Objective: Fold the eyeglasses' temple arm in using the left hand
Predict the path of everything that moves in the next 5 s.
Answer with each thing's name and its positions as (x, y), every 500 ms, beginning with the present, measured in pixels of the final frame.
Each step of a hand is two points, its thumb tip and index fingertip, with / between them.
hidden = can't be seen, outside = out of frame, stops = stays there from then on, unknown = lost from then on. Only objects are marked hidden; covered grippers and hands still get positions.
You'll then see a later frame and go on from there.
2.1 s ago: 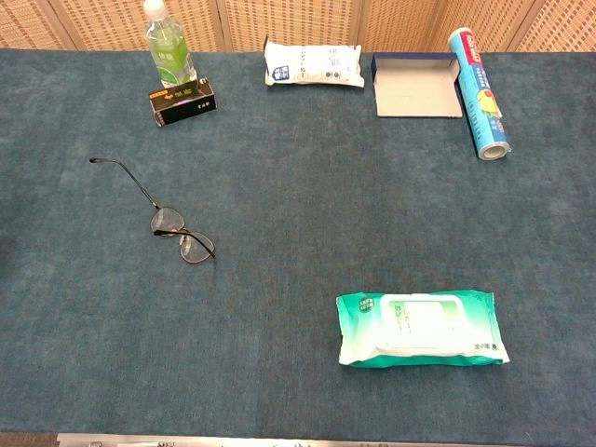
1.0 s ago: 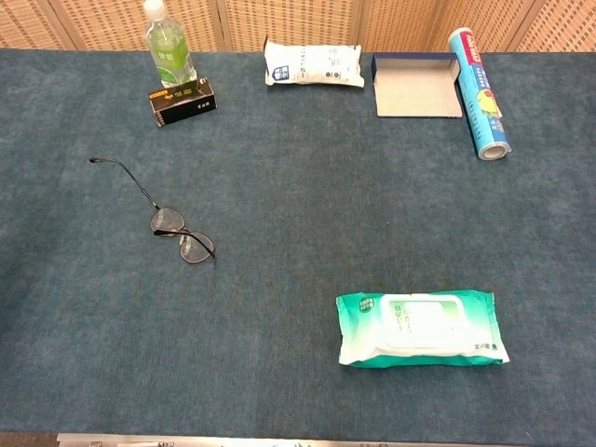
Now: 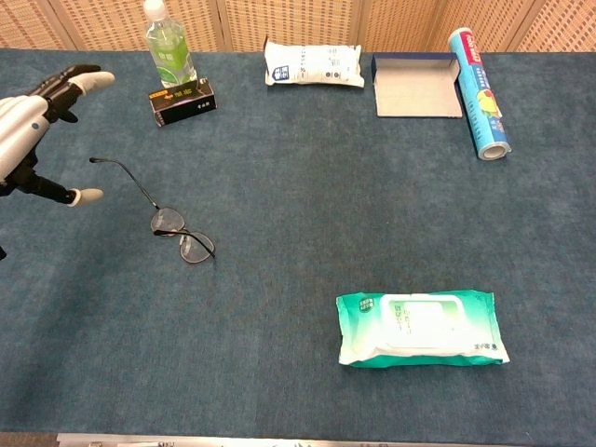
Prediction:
thin-framed eyeglasses: (172, 223) (172, 223) (172, 223) (171, 223) (165, 221) (152, 217) (141, 215) stops
left robot hand: (101, 194)/(113, 78) (129, 181)/(137, 71) (137, 171)/(140, 66) (137, 163)/(133, 60) (121, 160)/(116, 58) (90, 162)/(83, 58) (56, 164)/(48, 56) (35, 144)/(13, 26) (17, 155)/(2, 37) (35, 165)/(27, 58) (56, 166)/(58, 67)

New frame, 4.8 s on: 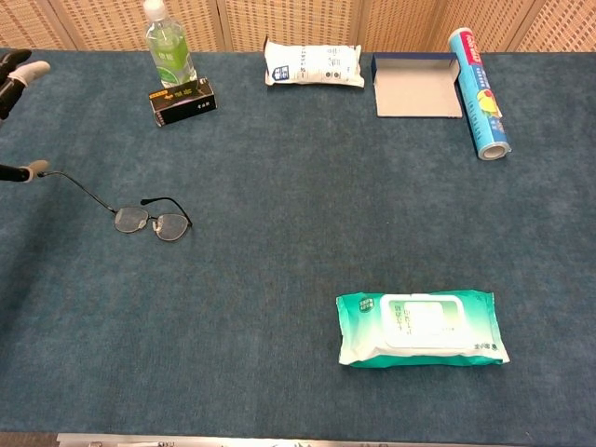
left robot hand: (48, 165)/(48, 66) (73, 167)/(76, 70) (101, 179)/(113, 85) (121, 194)/(137, 105) (130, 204)/(150, 120) (132, 210)/(154, 129) (125, 205)/(144, 118) (103, 182)/(108, 69) (119, 176)/(134, 55) (164, 182)/(190, 66) (177, 188)/(205, 79)

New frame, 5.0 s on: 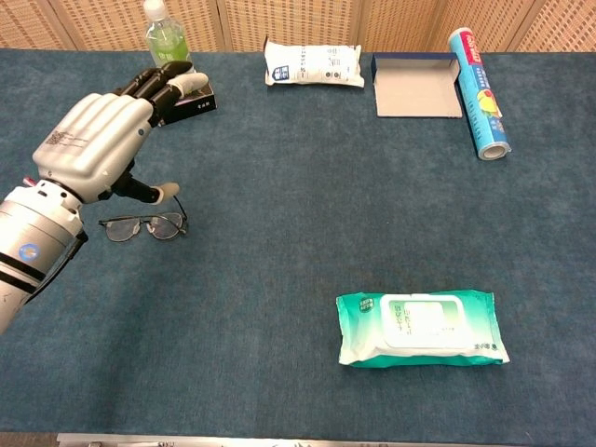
left robot hand: (178, 188)/(207, 79) (158, 186)/(180, 81) (143, 194)/(161, 93) (132, 201)/(148, 104) (133, 210)/(149, 113) (142, 201)/(158, 99) (131, 196)/(144, 97) (124, 203)/(136, 109) (121, 212)/(132, 122) (122, 220)/(131, 133) (123, 225)/(132, 141)

